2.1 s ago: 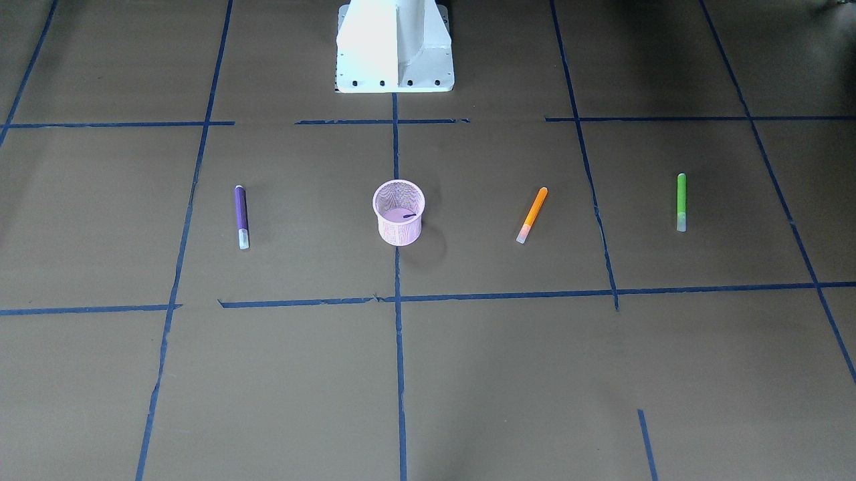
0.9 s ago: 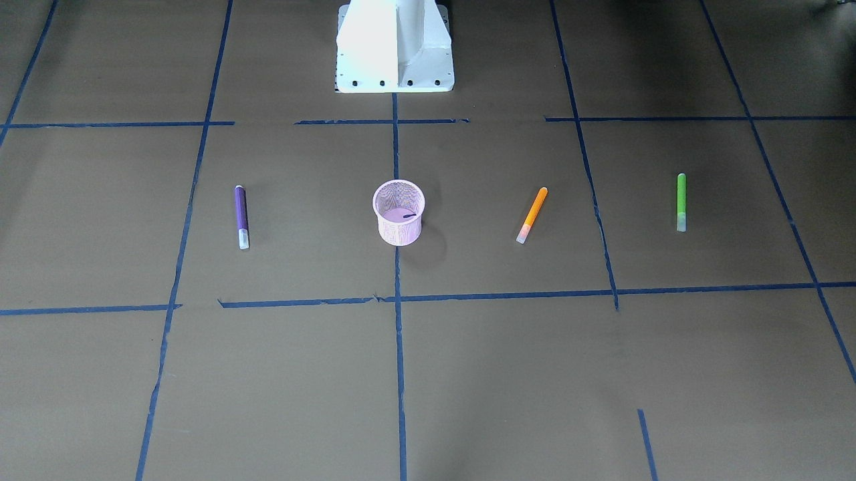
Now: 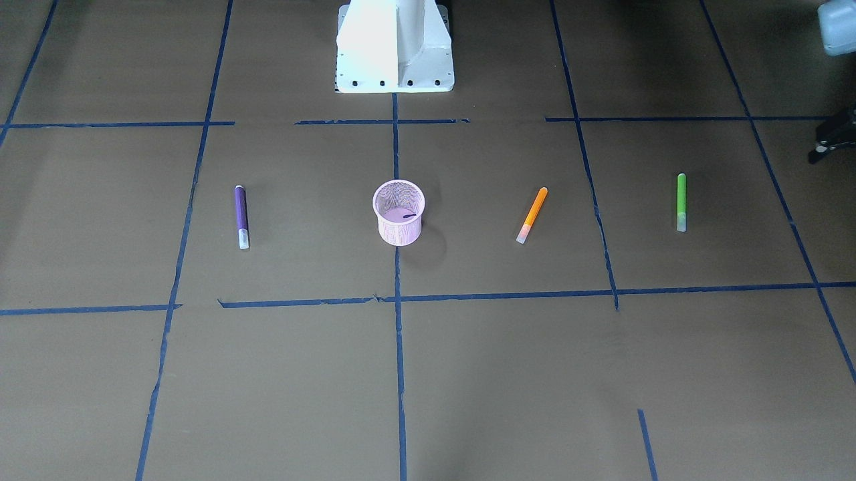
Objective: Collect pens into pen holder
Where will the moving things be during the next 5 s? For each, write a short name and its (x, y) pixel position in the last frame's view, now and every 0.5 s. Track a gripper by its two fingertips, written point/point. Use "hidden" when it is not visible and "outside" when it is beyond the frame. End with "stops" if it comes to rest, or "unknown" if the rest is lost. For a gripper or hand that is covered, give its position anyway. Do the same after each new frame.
green pen: (681, 202) (681, 202) (681, 202) (681, 202) (681, 202) (681, 202) (685, 203) (657, 198) (606, 188) (555, 178) (488, 149)
robot's left gripper: outside/(811, 160) (777, 195)/(728, 184) (748, 209)/(699, 199) (731, 221)/(686, 214) (711, 225)/(669, 219) (700, 224)/(666, 218) (692, 220)/(681, 219) (686, 215)/(679, 214) (656, 204)/(649, 202) (574, 201)/(566, 197) (484, 160)/(476, 153)

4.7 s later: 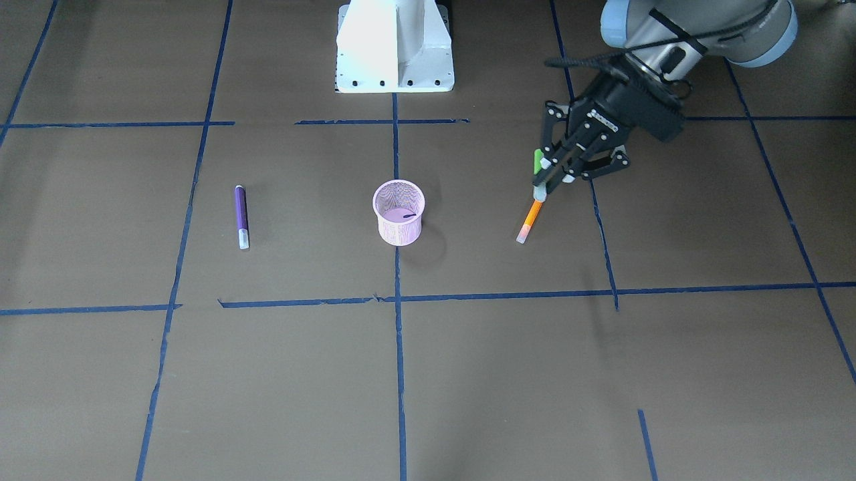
green pen: (539, 175) (466, 138) (439, 136) (424, 148) (415, 173) (406, 197) (399, 201) stops
robot's left gripper: (546, 191)/(538, 186) (468, 145)/(461, 137) (456, 132)/(448, 124) (420, 153)/(413, 146) (407, 178)/(399, 172) (406, 206)/(398, 200) (414, 215)/(395, 202) (430, 215)/(384, 182) (440, 222)/(389, 185) (512, 279)/(454, 250) (613, 295)/(555, 273)

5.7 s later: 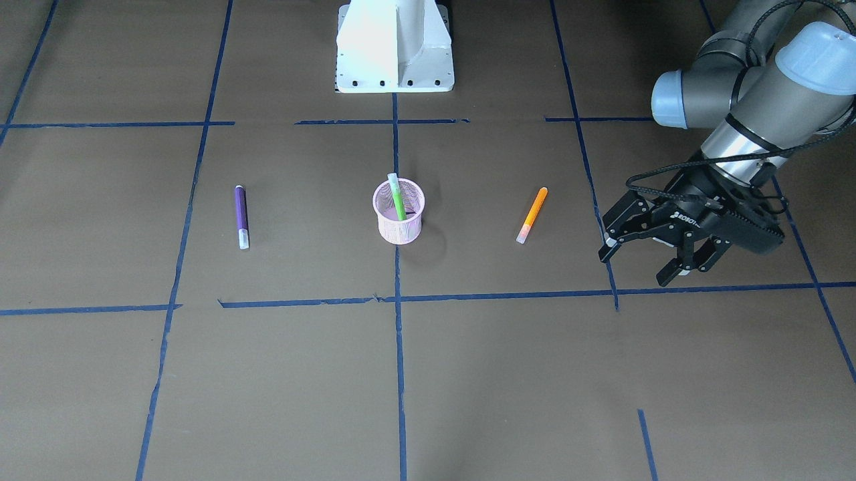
yellow pen: hidden hidden hidden hidden hidden hidden hidden hidden (168, 248) (320, 219) (365, 195)
robot's left gripper: (660, 278)/(607, 257) (671, 275)/(620, 256) (674, 275)/(622, 256) (671, 275)/(620, 255) (670, 275)/(619, 255) (671, 277)/(620, 256) (677, 277)/(626, 255) (676, 275)/(626, 254) (673, 276)/(624, 255) (666, 278)/(618, 258) (665, 280)/(618, 262)
robot's right gripper: outside outside outside outside outside outside outside outside (188, 255)/(175, 263) (328, 216)/(317, 224) (396, 179)/(386, 186)

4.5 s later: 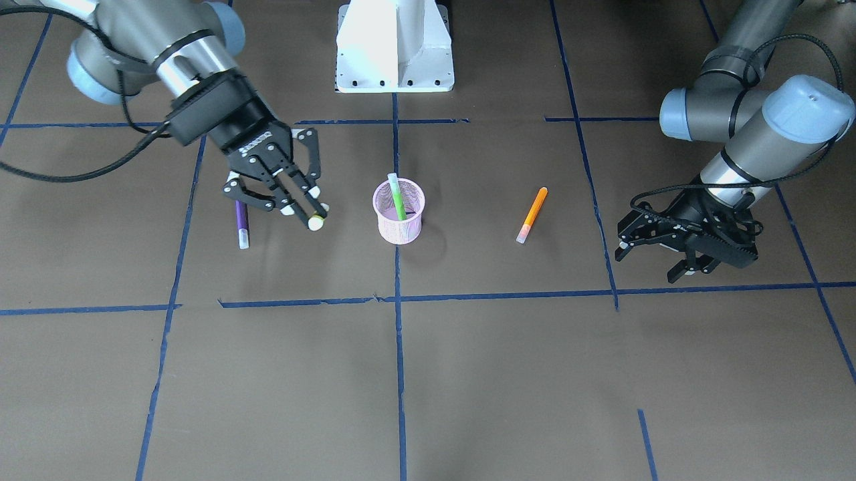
yellow pen: (317, 220) (363, 196) (388, 190) (396, 197) (405, 205) stops
robot's left gripper: (666, 278)/(618, 258) (665, 280)/(618, 262) (665, 281)/(619, 263) (666, 282)/(619, 264) (666, 282)/(620, 264) (663, 283)/(617, 264) (647, 282)/(600, 265) (602, 256)/(555, 241) (567, 241)/(522, 228) (548, 233)/(505, 221) (539, 232)/(509, 223)
robot's right gripper: (323, 219)/(312, 226) (395, 179)/(385, 186) (407, 188)/(397, 194) (407, 189)/(398, 194) (410, 189)/(393, 198) (428, 169)/(378, 195) (424, 171)/(375, 198) (388, 205)/(339, 228) (331, 236)/(277, 248) (277, 246)/(220, 248) (262, 248)/(204, 249)

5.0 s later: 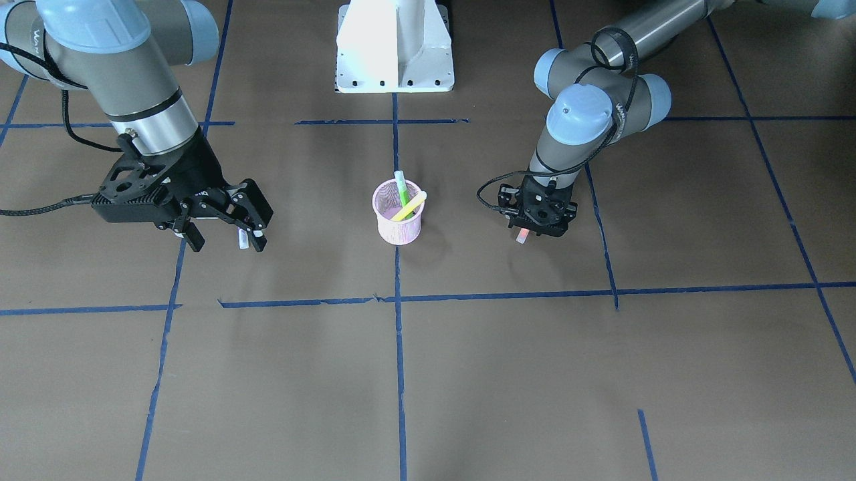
orange pen: (532, 215) (532, 215) (531, 213) (520, 199) (502, 171) (483, 143) (452, 142) (437, 162) (424, 184) (411, 201) (399, 212)
robot's left gripper: (539, 232)/(509, 223) (534, 231)/(516, 226) (529, 229)/(521, 226) (527, 209)/(518, 205) (524, 171)/(513, 167) (484, 147)/(472, 141) (459, 145)/(448, 139) (450, 184)/(441, 178) (434, 195)/(425, 190) (421, 204)/(412, 199) (415, 209)/(403, 203)
robot's right gripper: (262, 248)/(204, 249) (259, 249)/(200, 250) (254, 249)/(196, 250) (245, 248)/(187, 250) (241, 248)/(183, 249) (235, 240)/(180, 240) (229, 240)/(175, 239) (224, 238)/(171, 236) (211, 231)/(160, 225) stops

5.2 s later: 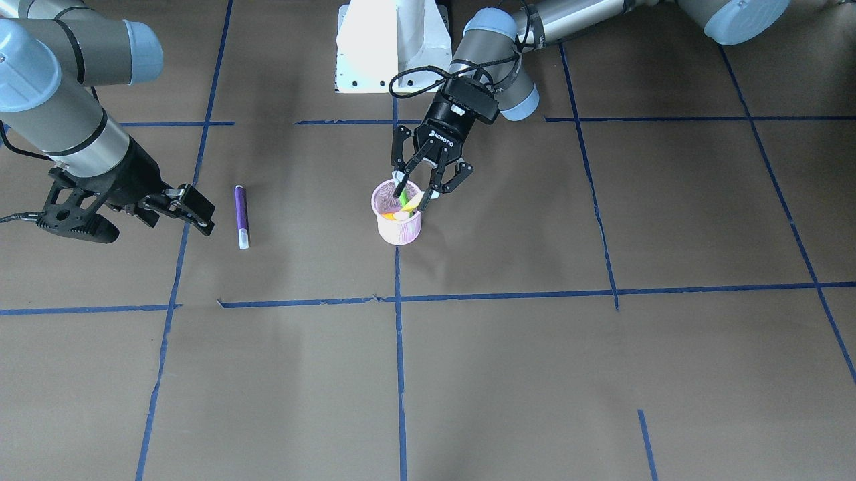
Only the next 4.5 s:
robot's left gripper: (415, 208)/(396, 198) (414, 191)/(368, 160) (417, 177)/(364, 140) (475, 198)/(423, 167) (541, 201)/(489, 174) (578, 195)/(526, 168) (582, 195)/(530, 168) (584, 195)/(533, 169) stops
robot's right gripper: (210, 231)/(159, 224) (220, 231)/(168, 225) (246, 224)/(196, 220) (263, 221)/(214, 220) (257, 222)/(208, 227) (257, 229)/(213, 235) (257, 232)/(220, 237) (254, 234)/(225, 237) (245, 236)/(236, 237) (248, 233)/(239, 234)

